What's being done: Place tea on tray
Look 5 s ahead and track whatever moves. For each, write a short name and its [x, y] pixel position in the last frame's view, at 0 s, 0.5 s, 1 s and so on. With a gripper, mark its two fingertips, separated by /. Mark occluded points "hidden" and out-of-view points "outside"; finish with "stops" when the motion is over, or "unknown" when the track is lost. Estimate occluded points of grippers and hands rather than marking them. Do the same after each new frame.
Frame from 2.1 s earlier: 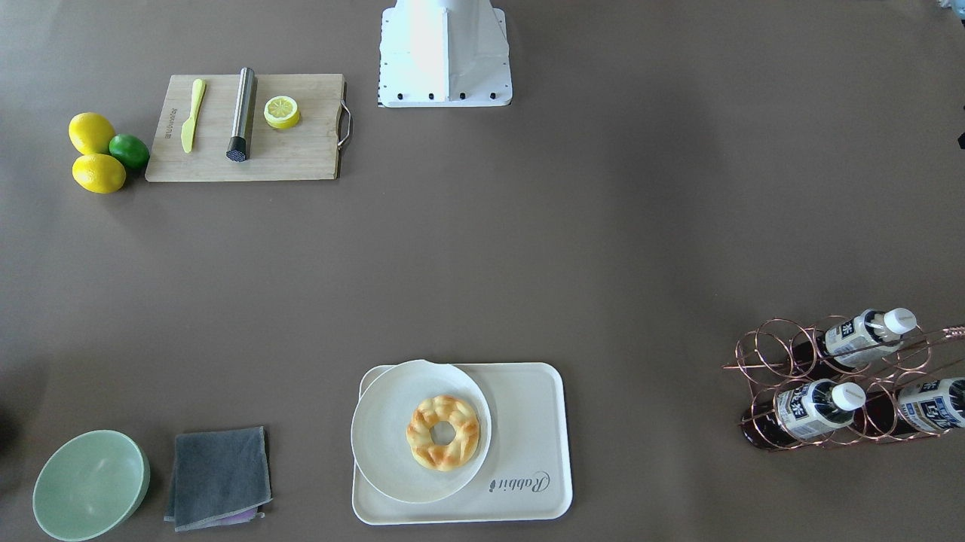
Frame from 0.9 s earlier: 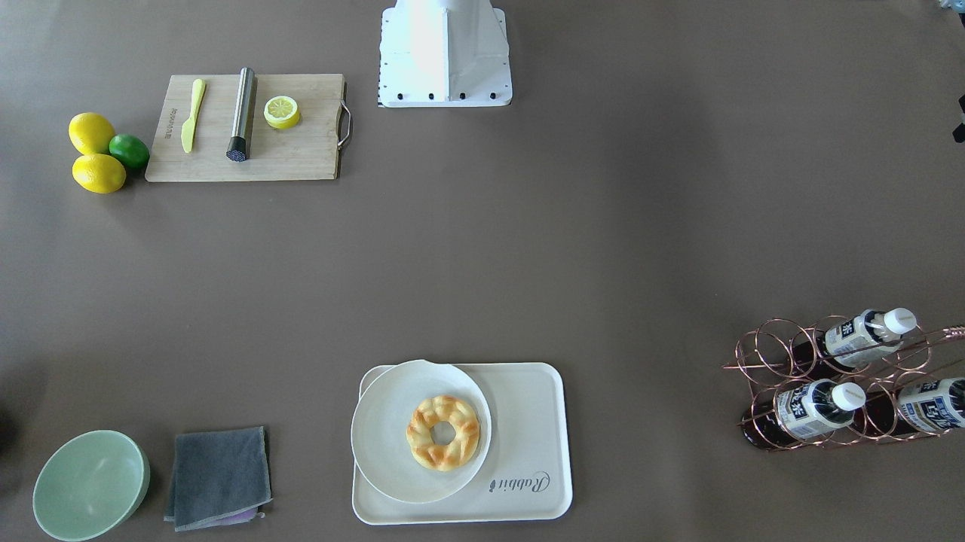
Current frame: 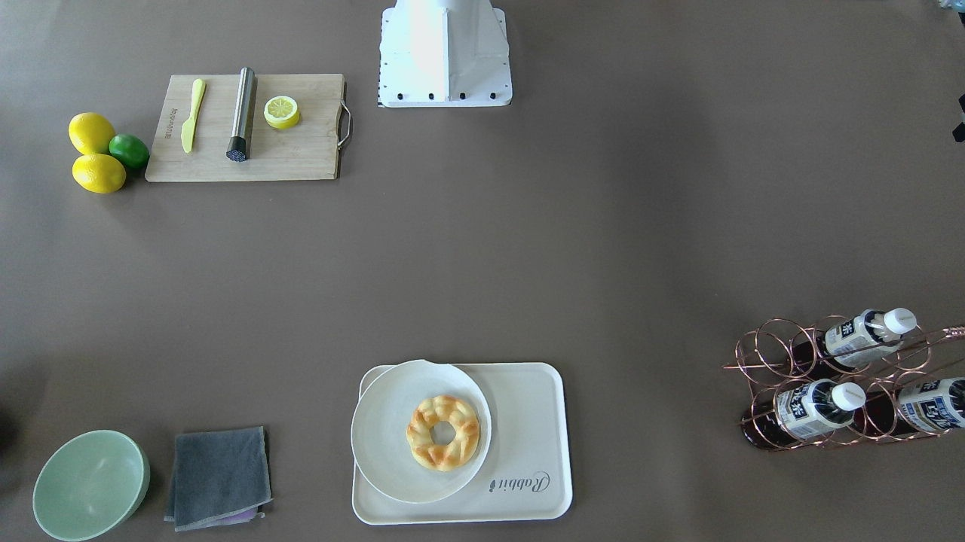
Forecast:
tea bottle with white cap: [850, 342] [850, 342] [850, 342] [850, 342] [850, 342] [855, 340] [876, 334] [850, 311] [738, 260] [626, 208] [539, 179]
robot's left gripper: outside/[961, 139] outside/[963, 137] outside/[950, 143] outside/[905, 245] [954, 319]/[890, 306] [907, 330]/[858, 318] [907, 326]/[881, 321] outside/[954, 295] [956, 210]/[925, 206] [732, 144]/[705, 144] [540, 140]/[515, 141]

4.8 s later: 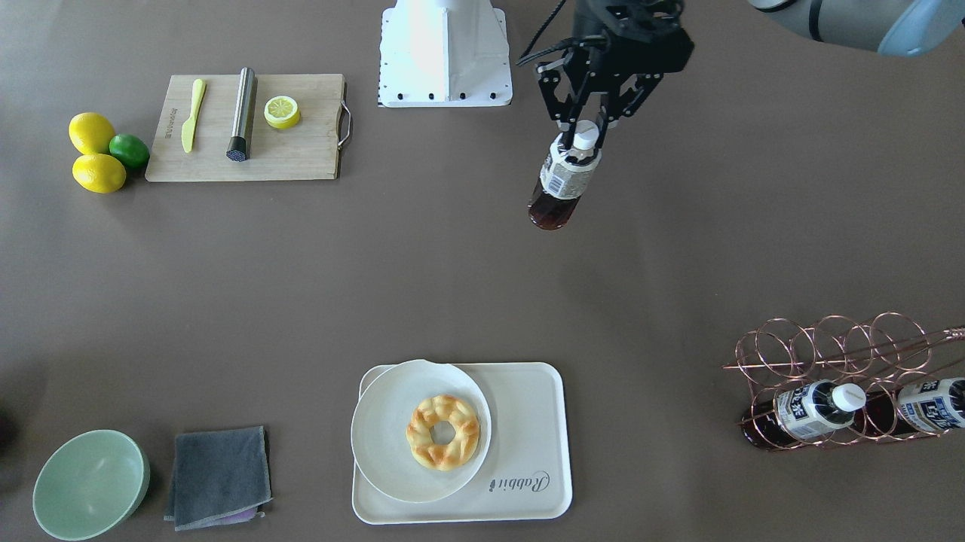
tea bottle with white cap: [562, 179] [508, 179] [453, 179] stops
robot's left gripper: [604, 142]/[579, 143] [484, 142]/[461, 144] [457, 149]/[436, 151] [473, 139]/[424, 141] [541, 132]/[480, 130] [693, 158]/[626, 150] [829, 192]/[756, 180] [879, 215]/[805, 200] stops
robot's right gripper: outside outside outside outside [18, 138]/outside [215, 104]/[154, 131] [390, 76]/[331, 92] [459, 78]/[404, 86] [475, 116]/[424, 121] [470, 130]/[427, 135] [459, 137]/[437, 139]

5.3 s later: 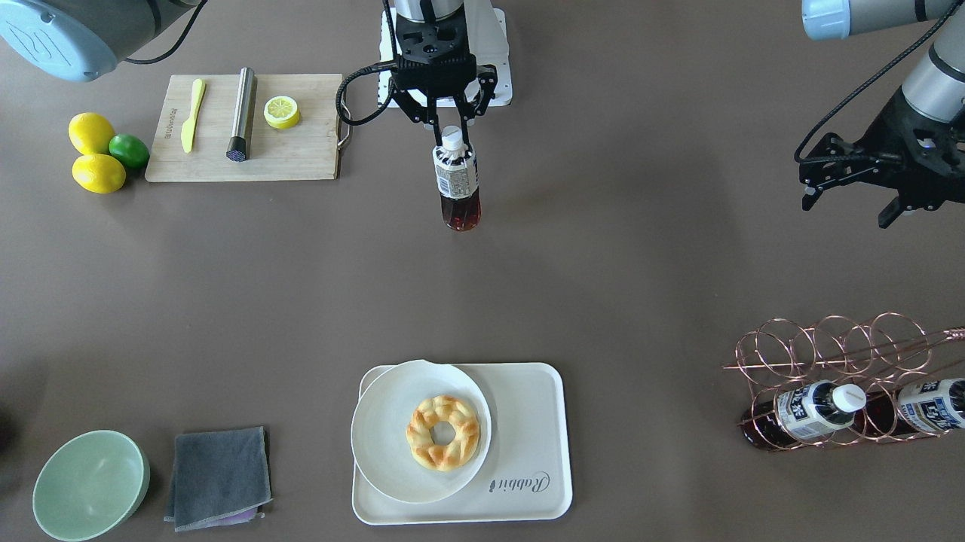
tea bottle with white cap: [457, 182] [483, 258] [498, 317] [509, 367] [519, 418] [522, 431] stops
robot's left gripper: [878, 222]/[807, 205] [875, 227]/[807, 208] [902, 220]/[834, 203] [911, 221]/[843, 204] [911, 217]/[842, 201] [959, 182]/[889, 169] outside/[919, 131] outside/[924, 137] outside/[931, 142] outside outside
robot's right gripper: [467, 141]/[445, 143] [493, 198]/[467, 200] [535, 332]/[507, 332] [540, 403]/[512, 402] [554, 407]/[497, 405] [455, 369]/[370, 370] [199, 284]/[113, 295] outside outside outside outside

